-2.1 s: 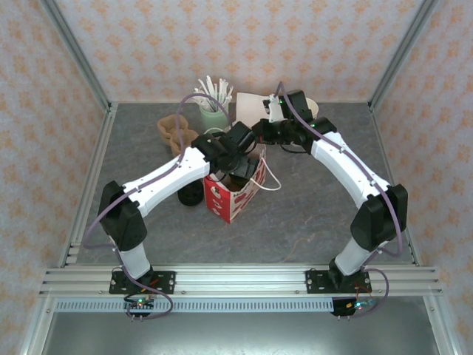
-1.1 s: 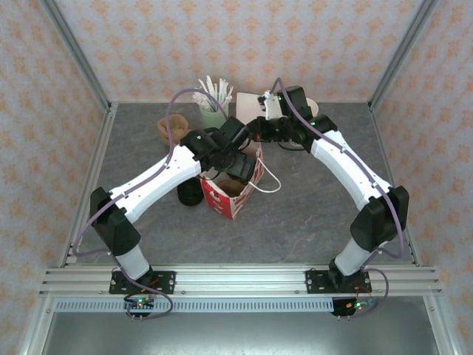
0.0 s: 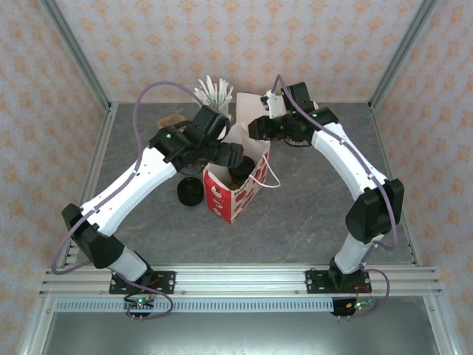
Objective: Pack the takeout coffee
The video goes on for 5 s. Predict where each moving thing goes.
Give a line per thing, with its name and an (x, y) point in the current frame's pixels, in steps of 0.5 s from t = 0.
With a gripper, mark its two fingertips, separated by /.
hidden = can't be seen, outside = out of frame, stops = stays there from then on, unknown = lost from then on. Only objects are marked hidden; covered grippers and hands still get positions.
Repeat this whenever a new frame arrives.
red and white paper bag: (236, 175) (236, 176) (235, 177) (235, 177) (236, 177) (237, 180) (237, 187) (237, 186) (236, 183) (235, 184) (233, 188)
coffee cup with black lid: (241, 171) (241, 173) (241, 174) (242, 174) (243, 176) (243, 179) (240, 185) (238, 182) (235, 179) (232, 179) (230, 184)
brown pulp cup carrier: (236, 182) (236, 183) (236, 183) (237, 184) (238, 185) (241, 189) (239, 196) (238, 195) (236, 191) (234, 191) (231, 195)
robot's left gripper: (214, 149)/(237, 154) (172, 129)/(201, 124) (152, 122)/(183, 115) (153, 121)/(185, 117) (155, 124)/(186, 121) (152, 135)/(182, 132) (146, 136)/(175, 130) (147, 136)/(176, 130) (148, 137)/(177, 131) (151, 138)/(180, 133) (158, 128)/(185, 125)
robot's right gripper: (248, 133)/(255, 133) (254, 127)/(273, 128) (252, 145)/(274, 148) (257, 154)/(280, 160) (262, 165)/(270, 168) (265, 172)/(268, 173) (265, 171)/(266, 171) (263, 166)/(263, 166) (260, 162)/(260, 162) (258, 161)/(258, 161) (255, 166)/(255, 166)

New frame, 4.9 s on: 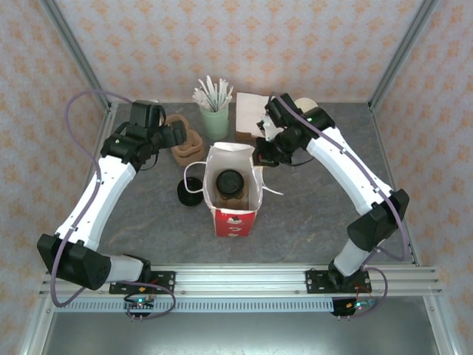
robot's left gripper: (151, 135)/(178, 129) (198, 130)/(219, 135) (223, 156)/(238, 164) (228, 170)/(240, 176) (228, 175)/(238, 180) (231, 174)/(240, 178) (230, 179)/(238, 183) (231, 176)/(241, 181) (224, 156)/(235, 160) (223, 161)/(234, 163) (226, 169)/(234, 171)
robot's right gripper: (255, 164)/(256, 164) (250, 166)/(257, 168) (256, 152)/(268, 155) (265, 141)/(277, 145) (266, 145)/(277, 149) (266, 144)/(278, 149) (266, 145)/(278, 150) (266, 145)/(277, 149) (253, 142)/(267, 147) (247, 148)/(262, 151) (248, 147)/(259, 149)

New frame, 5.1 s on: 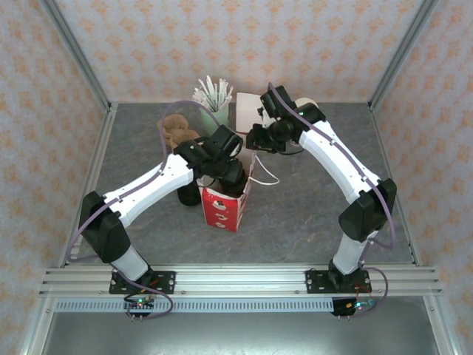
robot's left gripper: (229, 168)/(236, 171) (234, 170)/(238, 171) (237, 166)/(241, 168) (240, 167)/(243, 167) (242, 166)/(244, 167) (240, 160)/(244, 161) (229, 151)/(238, 152) (204, 113)/(216, 111) (194, 88)/(205, 85) (200, 79)/(208, 78) (200, 88)/(210, 86)
robot's right gripper: (250, 147)/(258, 148) (252, 147)/(254, 147) (252, 147)/(253, 147) (253, 147)/(253, 147) (253, 147)/(253, 147) (251, 146)/(251, 146) (250, 144)/(251, 144) (248, 143)/(253, 144) (256, 120)/(267, 123) (271, 108)/(283, 110) (275, 115)/(287, 118)

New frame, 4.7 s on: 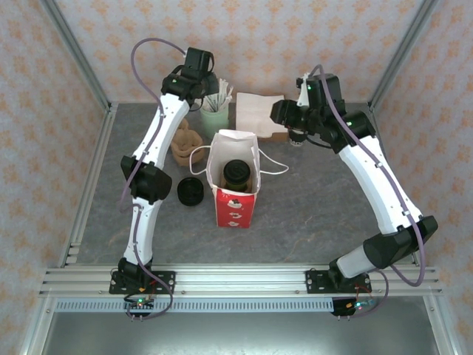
white wrapped straw: (209, 104) (209, 104) (209, 104) (209, 104) (211, 102) (211, 96) (210, 85) (213, 98) (225, 142) (226, 175) (224, 185)
robot's left gripper: (202, 84)/(210, 82) (199, 92)/(209, 90) (200, 95)/(209, 93) (202, 96)/(208, 95) (206, 93)/(206, 93) (208, 86)/(208, 86) (200, 63)/(201, 63) (203, 74)/(203, 74) (230, 130)/(230, 130) (224, 159)/(224, 159) (219, 157)/(230, 163)
robot's right gripper: (274, 112)/(285, 115) (275, 117)/(286, 120) (275, 117)/(286, 120) (274, 119)/(286, 122) (275, 119)/(286, 122) (279, 114)/(292, 117) (281, 112)/(293, 114) (281, 110)/(293, 113) (268, 100)/(281, 102) (257, 101)/(269, 102) (252, 106)/(266, 107)

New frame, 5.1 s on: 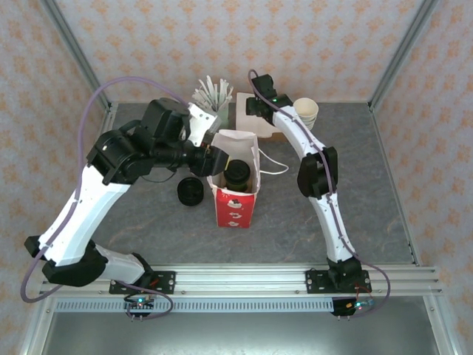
white paper napkin: (261, 115) (261, 115) (261, 115) (261, 115) (261, 115) (260, 102) (254, 64) (236, 94) (227, 136) (229, 150) (232, 156)
robot's left gripper: (214, 152)/(227, 159) (201, 145)/(217, 153) (198, 144)/(215, 154) (194, 141)/(212, 150) (194, 142)/(211, 151) (193, 144)/(211, 152) (187, 146)/(207, 150) (184, 147)/(204, 148) (193, 150)/(213, 151) (199, 152)/(215, 153) (204, 156)/(213, 156)
robot's right gripper: (251, 107)/(266, 107) (252, 114)/(269, 113) (254, 119)/(270, 119) (256, 118)/(267, 118) (259, 118)/(263, 118) (260, 105)/(261, 105) (268, 54)/(268, 54) (245, 101)/(245, 101) (235, 142)/(236, 143) (244, 158)/(244, 158) (243, 164)/(243, 164)

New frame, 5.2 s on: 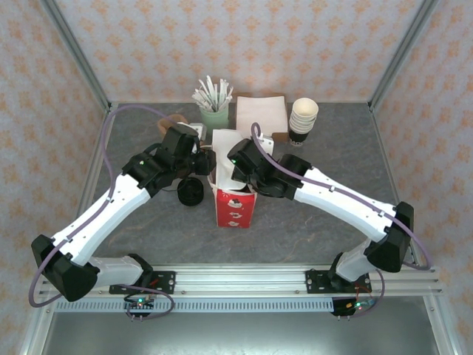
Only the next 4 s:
white paper napkin: (234, 159) (235, 164) (236, 168) stops
robot's left gripper: (205, 157)/(212, 157) (206, 157)/(209, 157) (208, 157)/(210, 157) (206, 157)/(213, 157) (188, 129)/(211, 131) (119, 130)/(155, 125) (122, 171)/(149, 163) (132, 175)/(158, 168) (136, 170)/(162, 164)
robot's right gripper: (245, 166)/(245, 167) (248, 167)/(248, 167) (240, 169)/(249, 170) (234, 157)/(245, 158) (250, 119)/(268, 122) (322, 125)/(353, 138) (332, 162)/(358, 172) (324, 163)/(349, 170) (319, 164)/(344, 170)

